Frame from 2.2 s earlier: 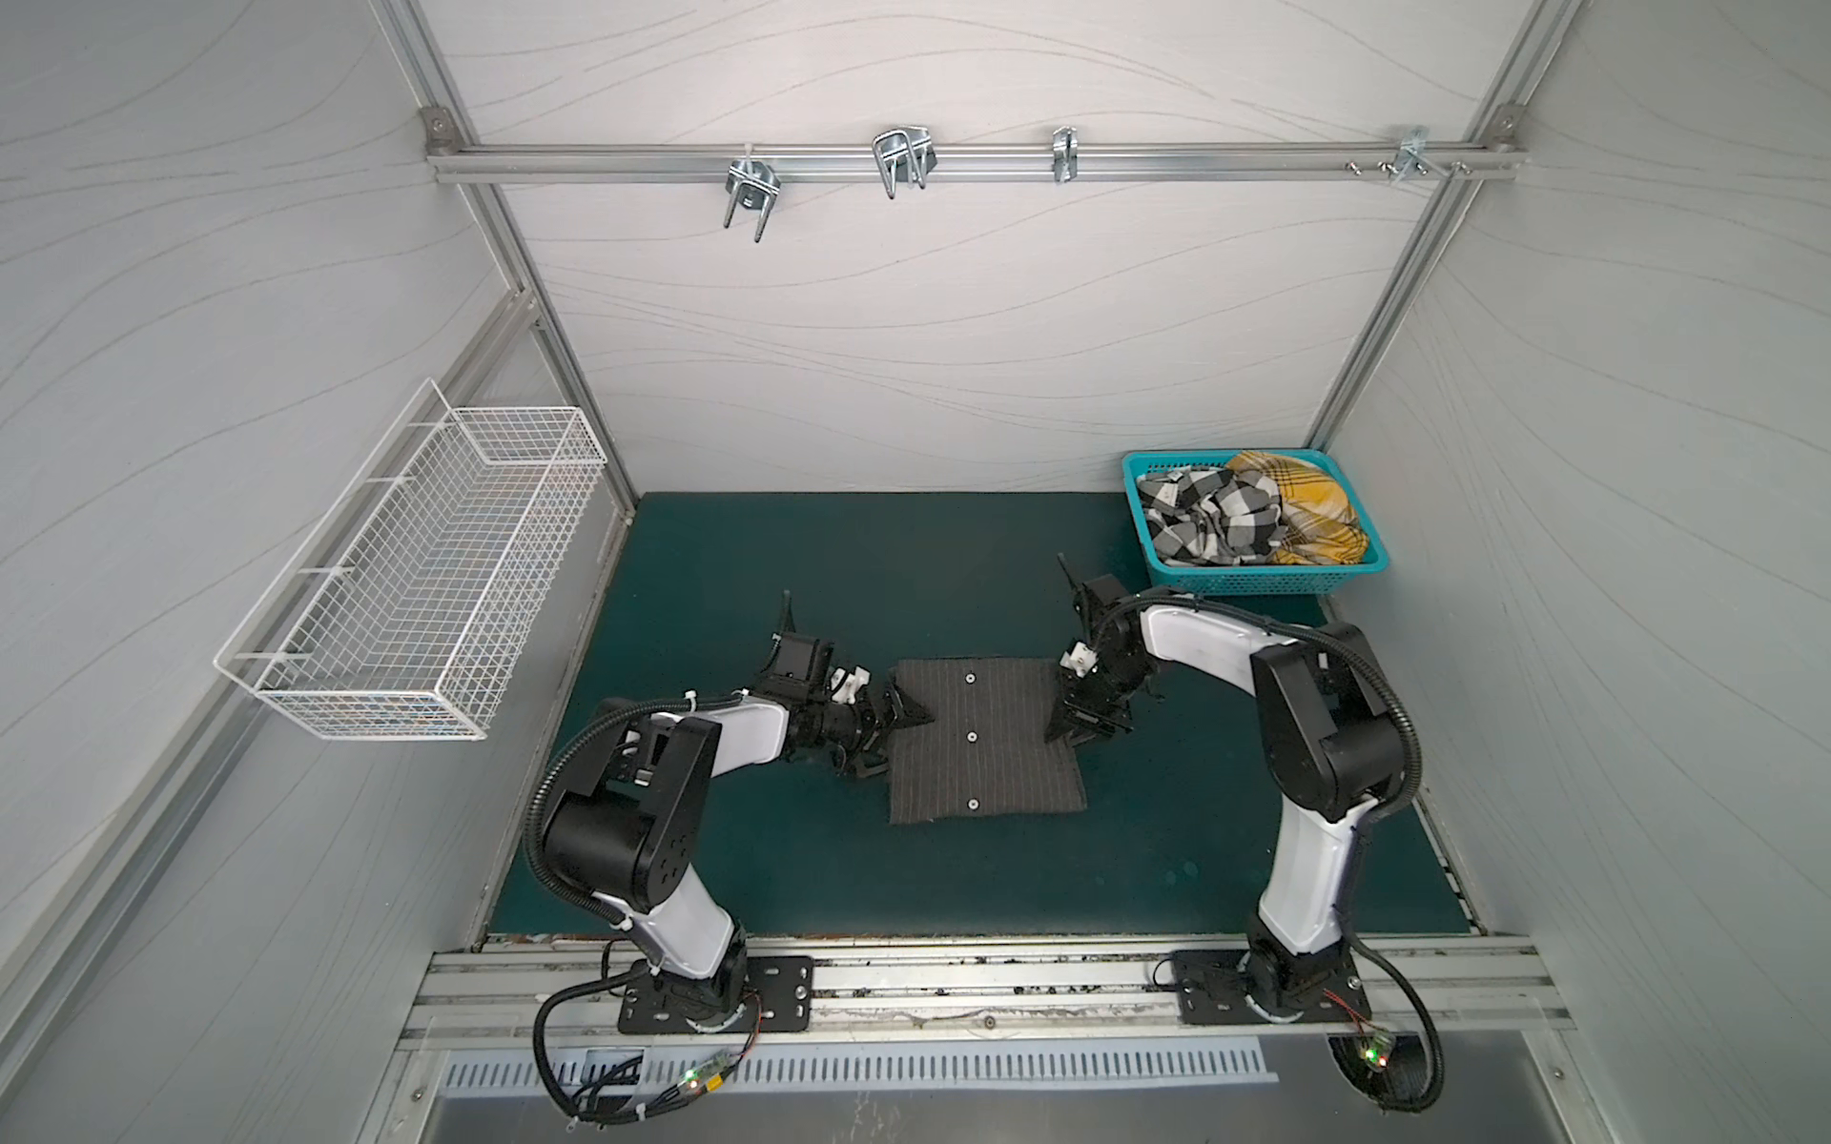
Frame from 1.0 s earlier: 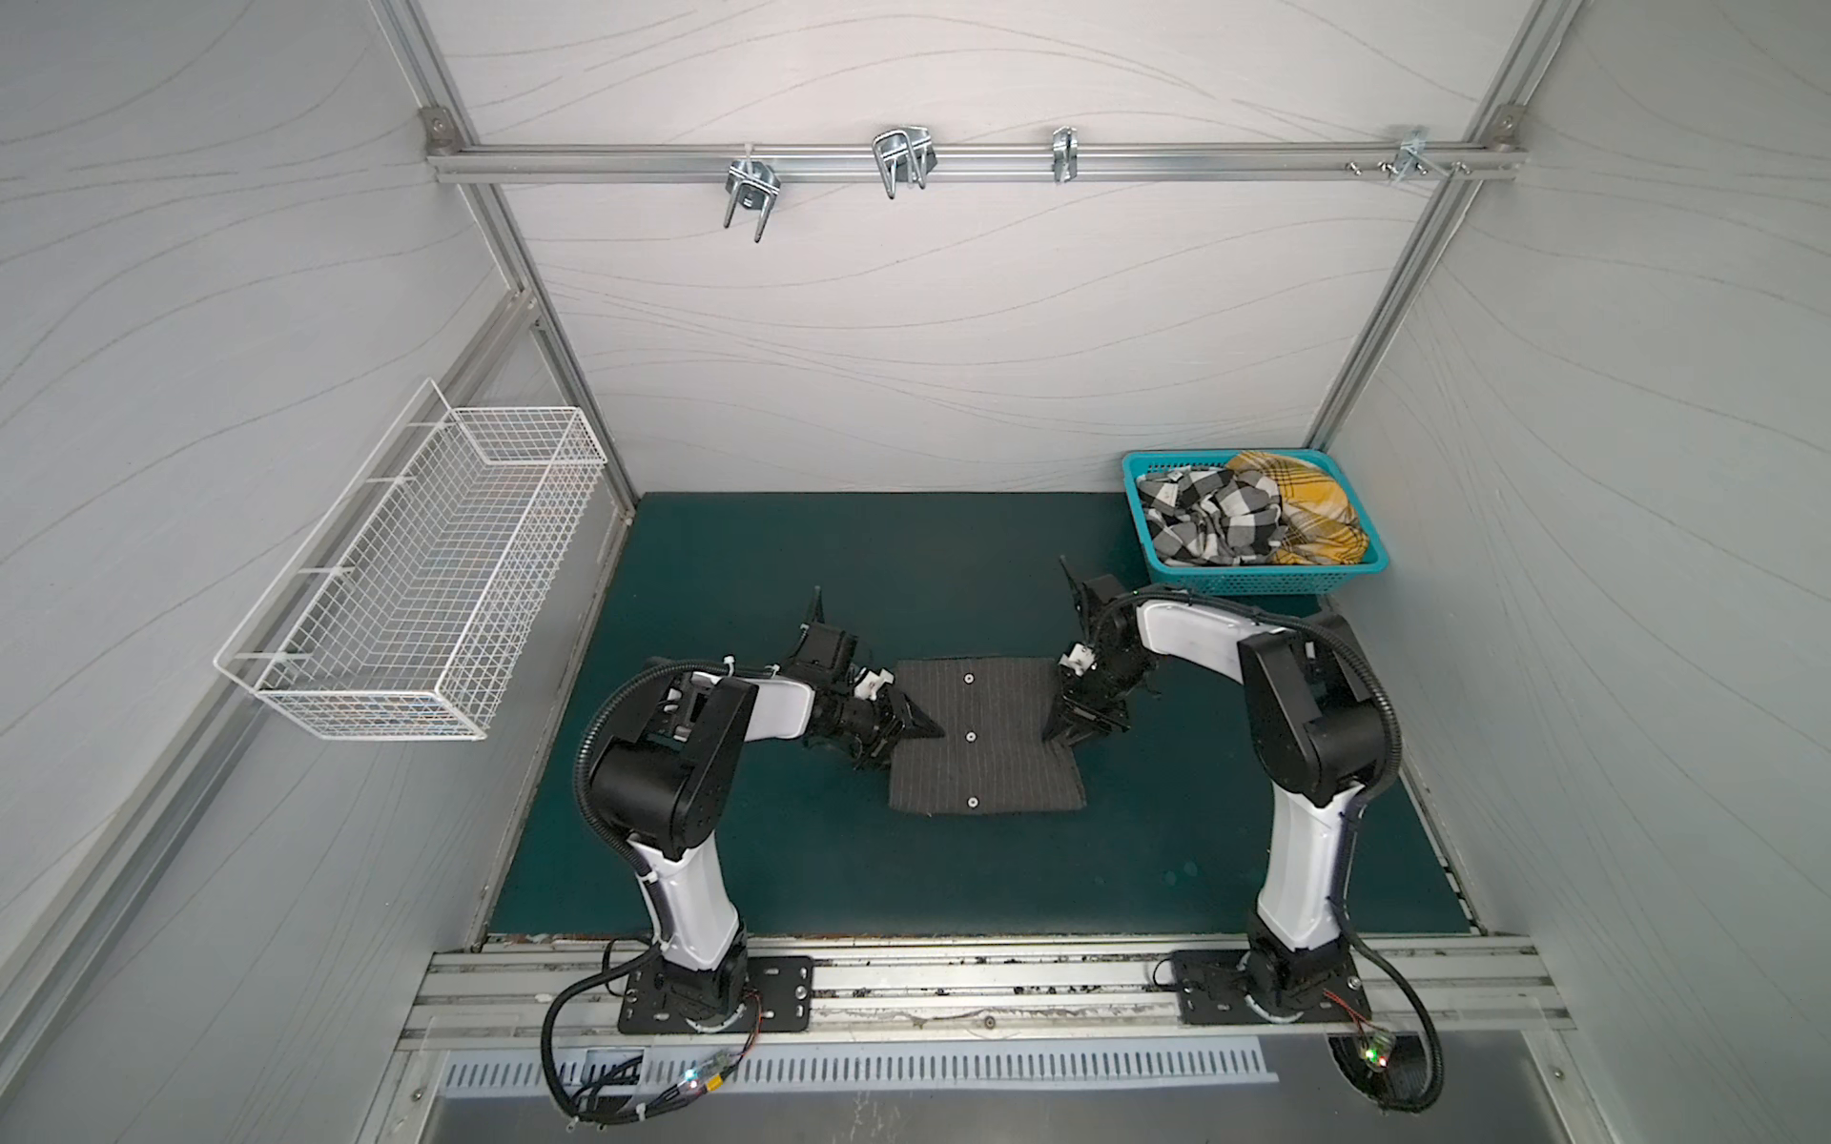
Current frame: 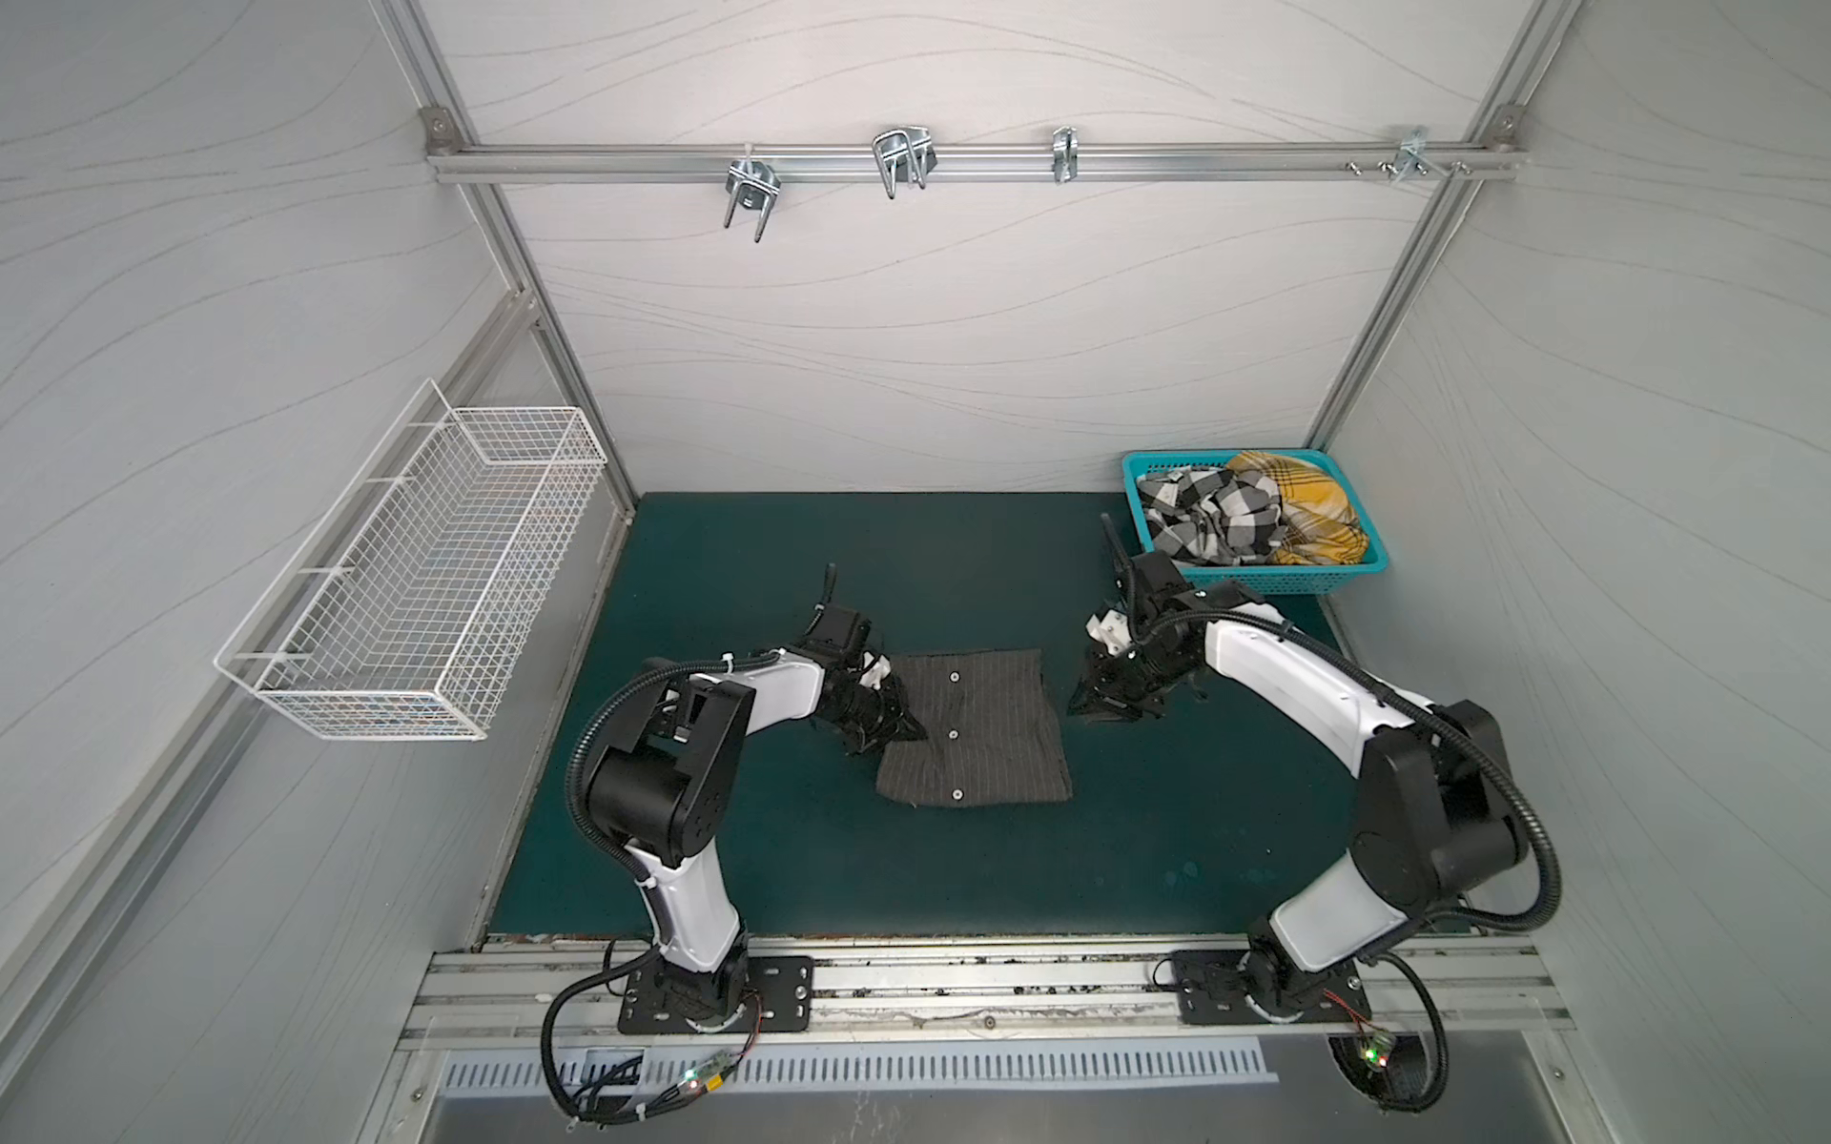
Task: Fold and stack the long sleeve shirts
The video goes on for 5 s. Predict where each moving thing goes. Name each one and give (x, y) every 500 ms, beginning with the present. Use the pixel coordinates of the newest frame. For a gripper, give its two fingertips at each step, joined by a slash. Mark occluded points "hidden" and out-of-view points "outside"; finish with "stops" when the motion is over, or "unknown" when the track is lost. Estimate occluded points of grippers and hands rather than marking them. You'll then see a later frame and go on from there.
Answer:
dark gray striped shirt: (970, 729) (956, 727) (926, 709) (899, 692) (878, 678) (878, 678) (878, 678) (879, 678) (895, 692) (944, 746) (955, 743)
left gripper: (927, 735)/(918, 741) (913, 724)/(905, 730) (952, 699)/(941, 709) (1005, 676)/(990, 690) (1005, 658)/(982, 673) (838, 660)/(796, 665) (851, 668)/(811, 673) (859, 672)/(819, 678) (873, 687)/(832, 693) (909, 738)/(869, 744) (870, 709)/(830, 717)
right gripper: (1070, 709)/(1099, 718) (1078, 712)/(1109, 721) (1089, 719)/(1121, 730) (1102, 728)/(1134, 743) (1101, 735)/(1133, 751) (1027, 720)/(1060, 730) (925, 661)/(954, 664) (932, 666)/(960, 668) (953, 686)/(980, 685) (1004, 728)/(1034, 731) (1019, 717)/(1053, 719)

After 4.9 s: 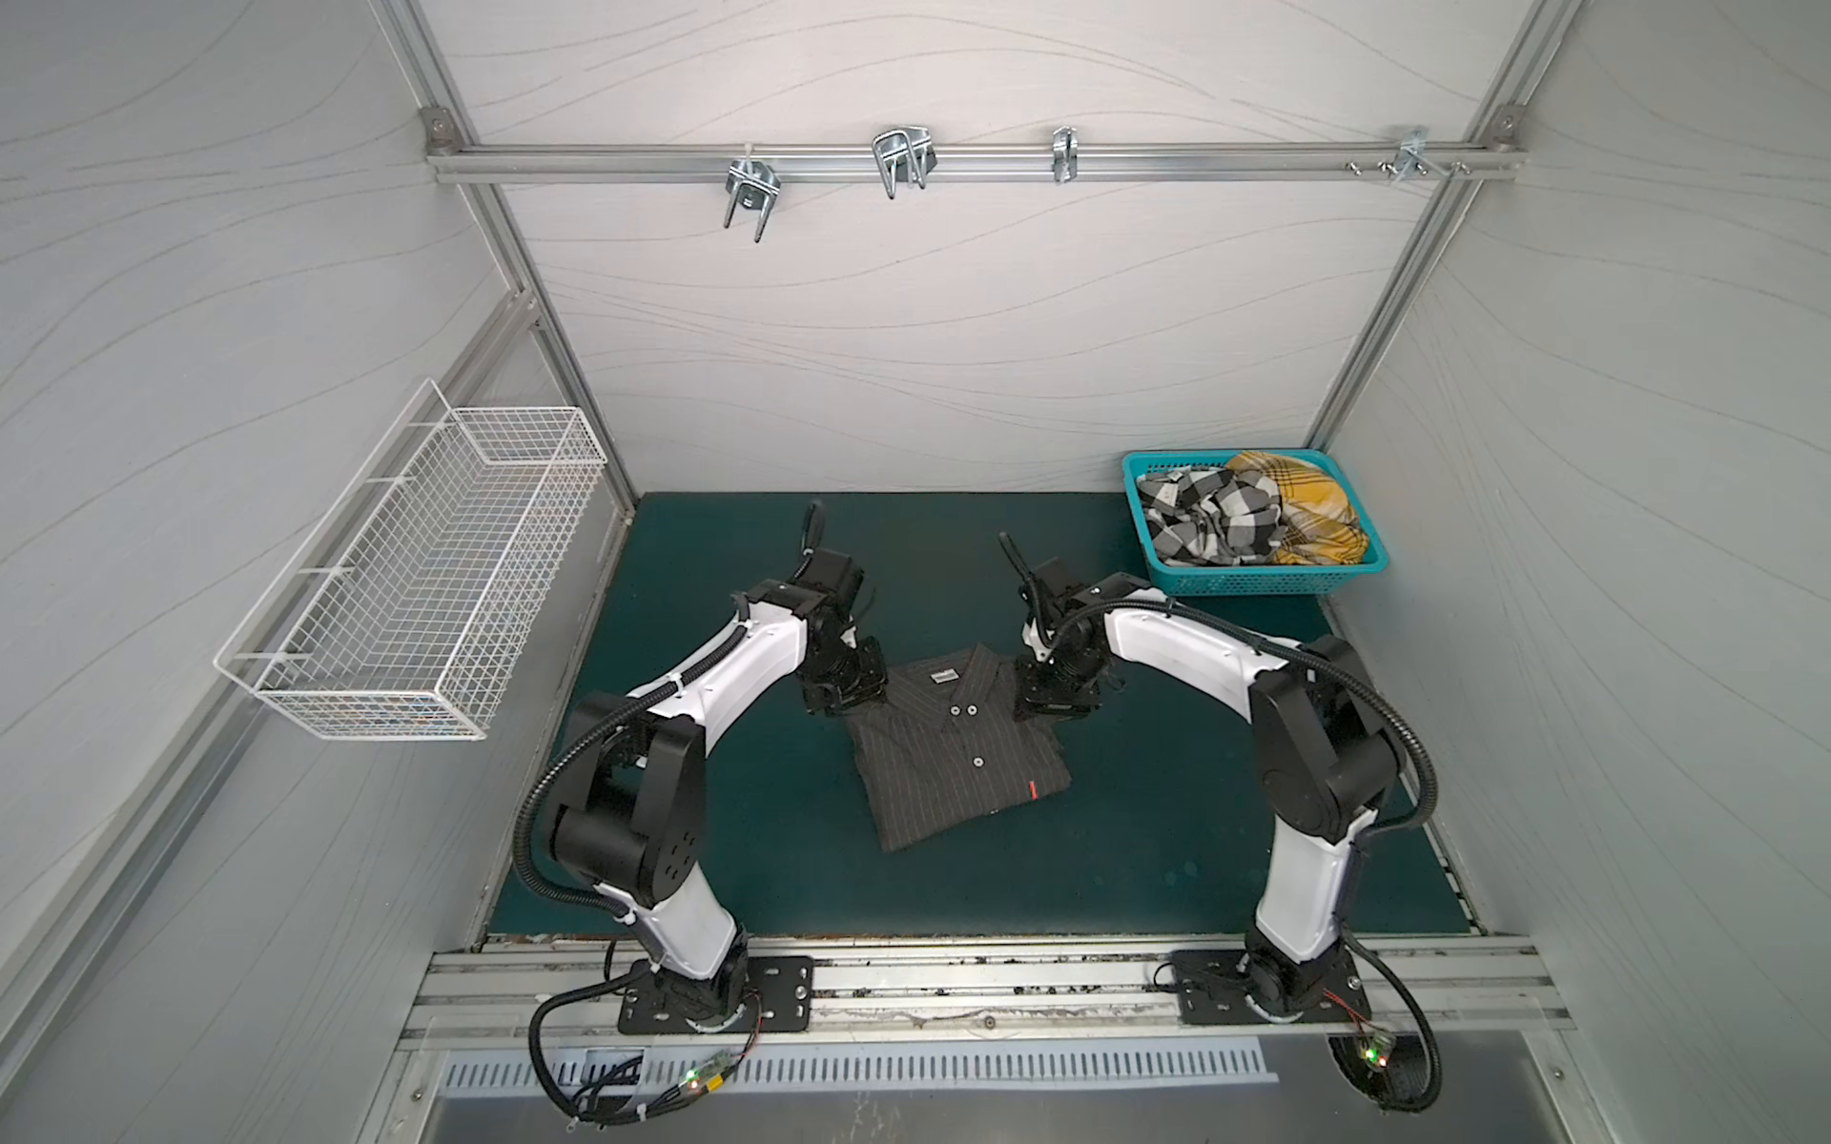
left gripper: (870, 704)/(830, 712) (873, 732)/(833, 738) (881, 695)/(841, 704) (888, 733)/(855, 741) (901, 726)/(873, 738) (901, 707)/(870, 719) (899, 717)/(870, 726) (898, 718)/(870, 727) (898, 718)/(870, 726) (896, 711)/(865, 720) (893, 750)/(864, 757)
right gripper: (1016, 712)/(1050, 715) (1033, 738)/(1064, 735) (1047, 712)/(1079, 712) (1044, 750)/(1073, 748) (1030, 724)/(1061, 726) (1001, 700)/(1033, 700) (991, 709)/(1022, 709) (1022, 728)/(1053, 728) (1041, 771)/(1071, 766) (1040, 776)/(1071, 775) (1048, 798)/(1077, 793)

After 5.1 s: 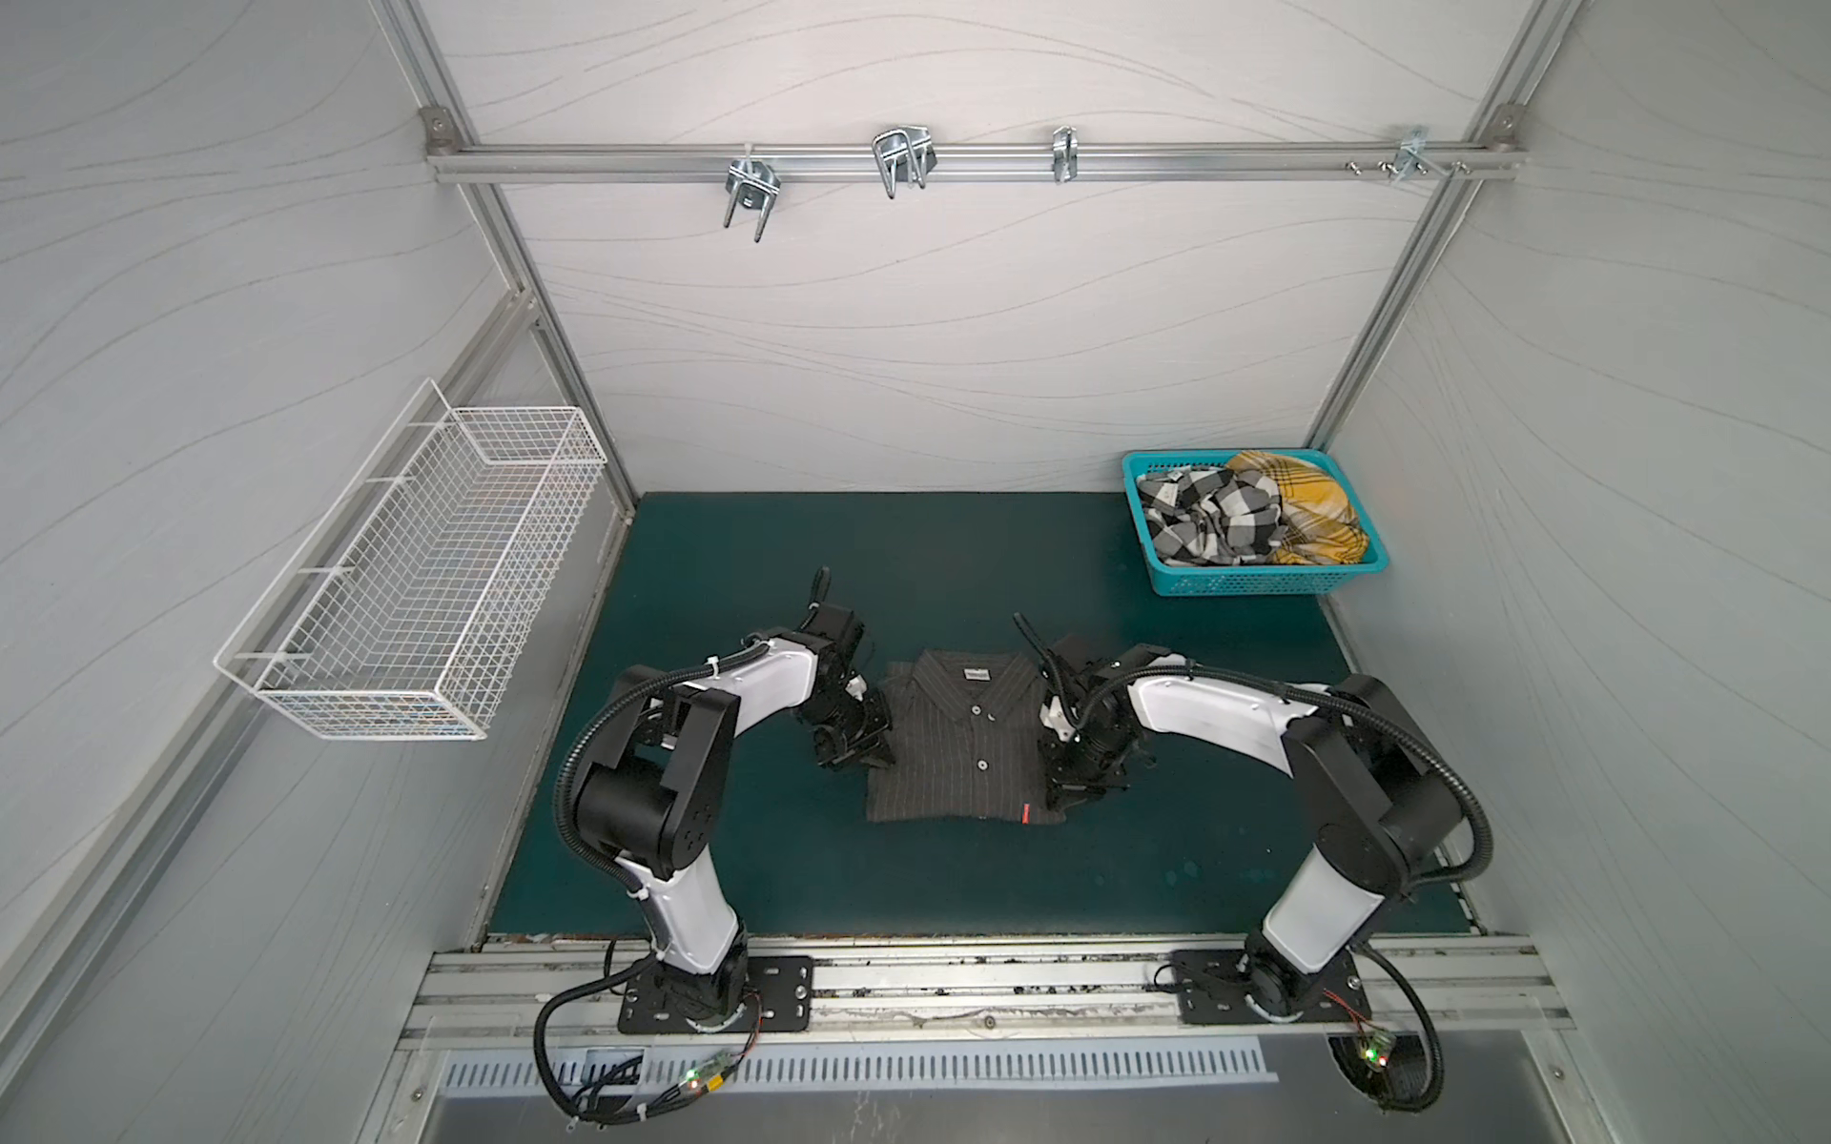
dark gray striped shirt: (964, 738) (964, 738) (964, 738) (964, 738) (968, 737) (976, 735) (965, 721) (842, 639) (769, 599) (738, 589) (738, 589)
left gripper: (893, 761)/(864, 766) (873, 689)/(838, 709) (854, 741)/(820, 779) (866, 723)/(834, 768) (882, 718)/(856, 755) (906, 718)/(894, 732) (897, 700)/(889, 709) (792, 610)/(783, 617) (727, 566)/(719, 572) (701, 558)/(692, 563) (761, 541)/(727, 572)
right gripper: (1050, 804)/(1079, 798) (1107, 692)/(1139, 706) (1129, 726)/(1154, 749) (1123, 741)/(1143, 765) (1116, 744)/(1135, 769) (1116, 746)/(1133, 769) (1116, 747)/(1133, 769) (1116, 749)/(1131, 772) (1108, 755)/(1124, 777) (1104, 755)/(1121, 775) (1104, 655)/(1136, 681)

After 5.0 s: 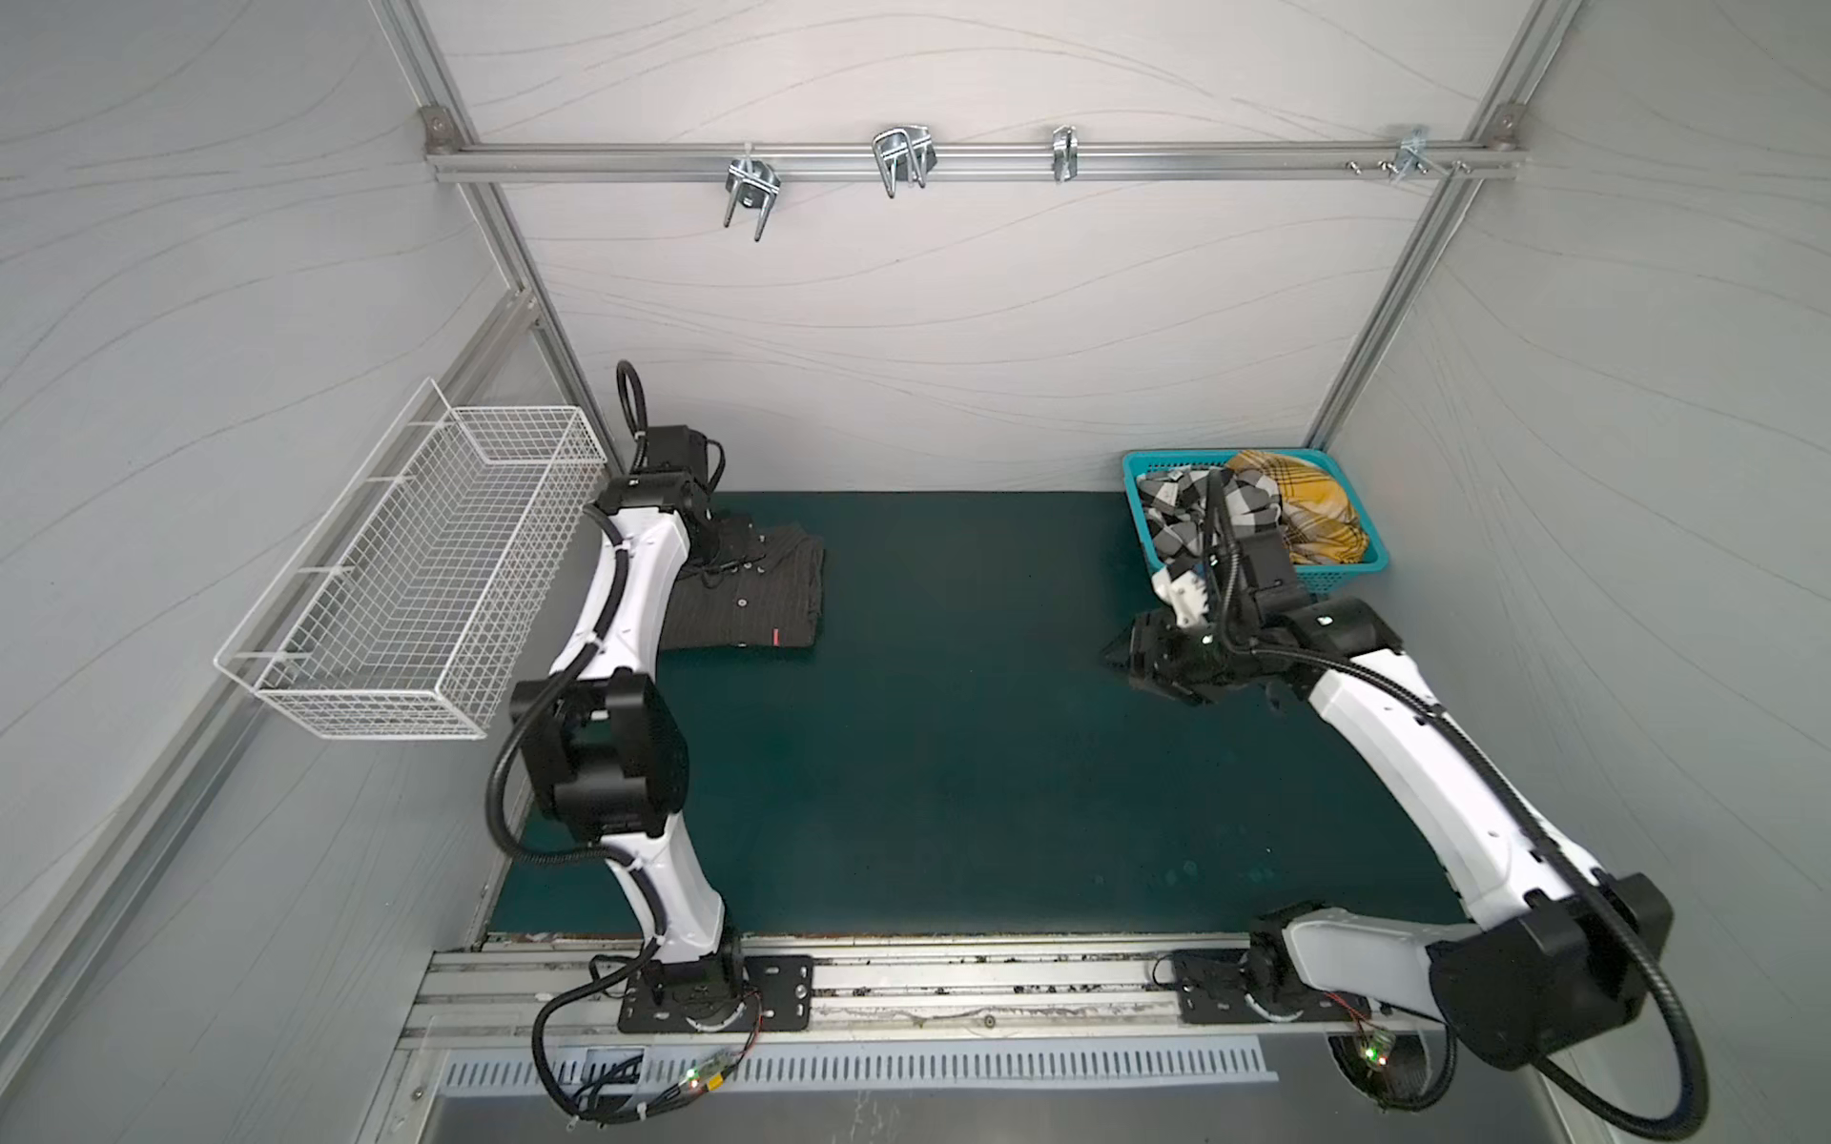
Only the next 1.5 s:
left gripper: (761, 541)/(727, 572) (807, 704)/(787, 735) (786, 710)/(751, 707) (778, 678)/(744, 681)
right gripper: (1104, 655)/(1136, 681) (1164, 666)/(1184, 706) (1189, 696)/(1217, 709) (1170, 664)/(1196, 681)

